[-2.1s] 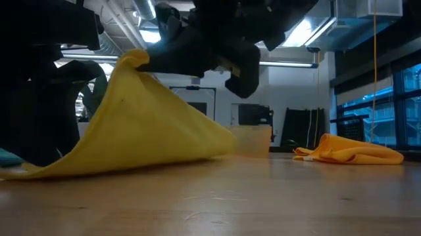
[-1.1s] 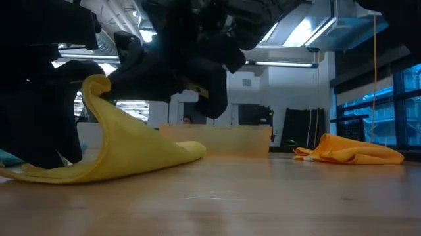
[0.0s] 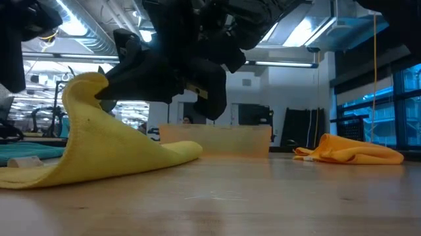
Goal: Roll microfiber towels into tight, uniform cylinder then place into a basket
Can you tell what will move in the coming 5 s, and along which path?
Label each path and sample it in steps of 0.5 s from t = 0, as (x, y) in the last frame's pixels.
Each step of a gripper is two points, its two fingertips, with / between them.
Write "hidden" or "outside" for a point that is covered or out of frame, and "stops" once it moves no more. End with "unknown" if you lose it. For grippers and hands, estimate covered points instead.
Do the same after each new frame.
yellow microfiber towel: (95, 148) (86, 162) (85, 164) (84, 165) (81, 166) (78, 167) (80, 166) (91, 154) (114, 145) (146, 144) (163, 131)
robot's left gripper: (16, 92)/outside (16, 88)/outside (23, 105)/outside (30, 138)/outside (13, 161)/outside (12, 159)/outside (12, 159)/outside outside outside outside (20, 101)/outside
robot's right gripper: (96, 92)/(92, 89) (90, 88)/(77, 77) (103, 127)/(83, 112) (104, 143)/(79, 121) (110, 160)/(88, 139) (101, 185)/(84, 163) (99, 180)/(99, 179) (96, 177)/(96, 177) (99, 121)/(99, 121) (138, 107)/(139, 108) (173, 67)/(173, 68)

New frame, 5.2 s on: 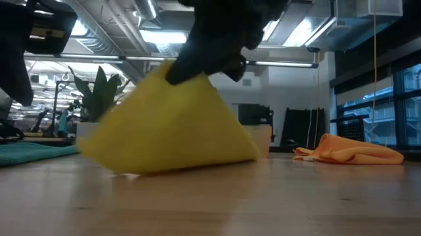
yellow microfiber towel: (170, 126) (203, 127) (235, 130) (263, 138) (291, 146) (307, 151) (306, 153) (309, 150) (329, 160) (334, 163) (334, 163)
robot's left gripper: (25, 102)/outside (73, 109)/(49, 115) (102, 113)/(85, 119) (107, 112)/(89, 119) (110, 113)/(93, 120) (113, 113)/(96, 120) (119, 116)/(103, 123) (117, 117)/(100, 124) stops
robot's right gripper: (172, 81)/(173, 81) (224, 143)/(224, 144) (277, 106)/(277, 107) (317, 122)/(317, 122) (331, 135)/(331, 135) (336, 165)/(337, 165) (332, 164)/(338, 167) (332, 140)/(341, 146) (329, 107)/(336, 113) (378, 54)/(364, 65) outside/(400, 166)

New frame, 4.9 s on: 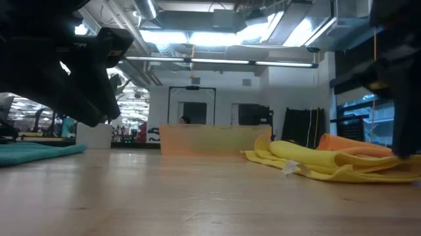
yellow microfiber towel: (334, 163) (334, 163) (332, 164) (329, 164) (326, 149) (315, 149) (307, 152) (301, 152) (298, 152) (305, 157) (313, 161)
robot's right gripper: outside/(404, 156) (416, 175)/(390, 165) (418, 197)/(392, 184) (404, 189)/(402, 188) (366, 116)/(366, 116) (328, 135)/(328, 135) (313, 155)/(313, 155) (311, 160)/(308, 155) (292, 134)/(287, 126) (294, 118)/(290, 111) (340, 109)/(312, 106)

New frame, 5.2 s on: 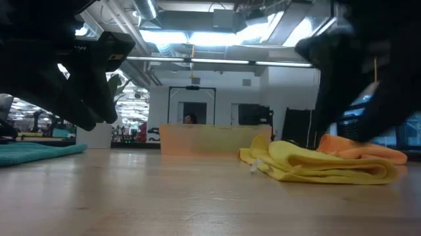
yellow microfiber towel: (316, 163) (316, 163) (317, 163) (316, 157) (315, 146) (310, 146) (304, 149) (299, 152) (297, 152) stops
robot's right gripper: (354, 143)/(316, 131) (348, 194)/(317, 171) (338, 187)/(324, 176) (331, 177)/(330, 177) (320, 134)/(319, 133) (299, 123)/(298, 123) (298, 148)/(297, 147) (290, 149)/(287, 144) (281, 149)/(277, 139) (272, 141)/(270, 132) (285, 108)/(281, 101)

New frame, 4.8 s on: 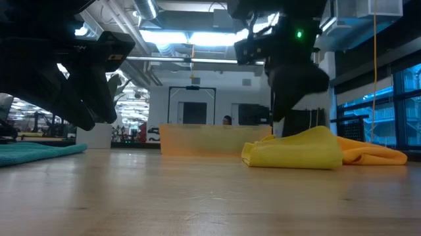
yellow microfiber towel: (294, 151) (293, 151) (292, 152) (292, 152) (291, 151) (291, 151) (273, 144) (255, 138) (251, 136) (249, 136) (247, 135)
robot's left gripper: (112, 121)/(94, 127) (112, 121)/(94, 127) (112, 121)/(94, 127) (112, 121)/(94, 128) (112, 121)/(94, 128) (112, 121)/(94, 127) (106, 124)/(86, 129) (133, 113)/(119, 120) (199, 121)/(196, 124) (211, 144)/(210, 147) (210, 160)/(208, 164)
robot's right gripper: (277, 122)/(275, 114) (322, 133)/(309, 124) (323, 166)/(310, 153) (314, 170)/(304, 157) (317, 176)/(315, 173) (317, 153)/(316, 152) (292, 130)/(292, 130) (270, 123)/(270, 123) (270, 122)/(269, 122) (266, 121)/(265, 121) (262, 117)/(262, 117)

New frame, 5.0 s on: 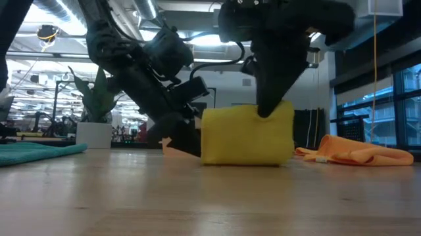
yellow microfiber towel: (247, 135) (247, 137) (246, 141) (245, 147) (247, 148) (250, 146) (250, 146) (241, 149) (234, 150) (229, 150) (225, 150)
robot's left gripper: (210, 160)/(208, 164) (208, 162)/(206, 166) (208, 163)/(206, 166) (208, 163)/(206, 166) (192, 132)/(189, 135) (213, 119)/(210, 123) (229, 129)/(226, 133) (233, 145)/(227, 149) (235, 158)/(229, 162) (233, 161)/(227, 165) (215, 132)/(209, 137)
robot's right gripper: (262, 117)/(262, 117) (261, 116)/(261, 116) (258, 120)/(258, 120) (256, 143)/(255, 143) (254, 145)/(254, 145) (263, 134)/(263, 134) (263, 134)/(263, 134) (254, 135)/(254, 135) (242, 143)/(242, 143) (238, 145)/(236, 147) (237, 148)/(235, 150)

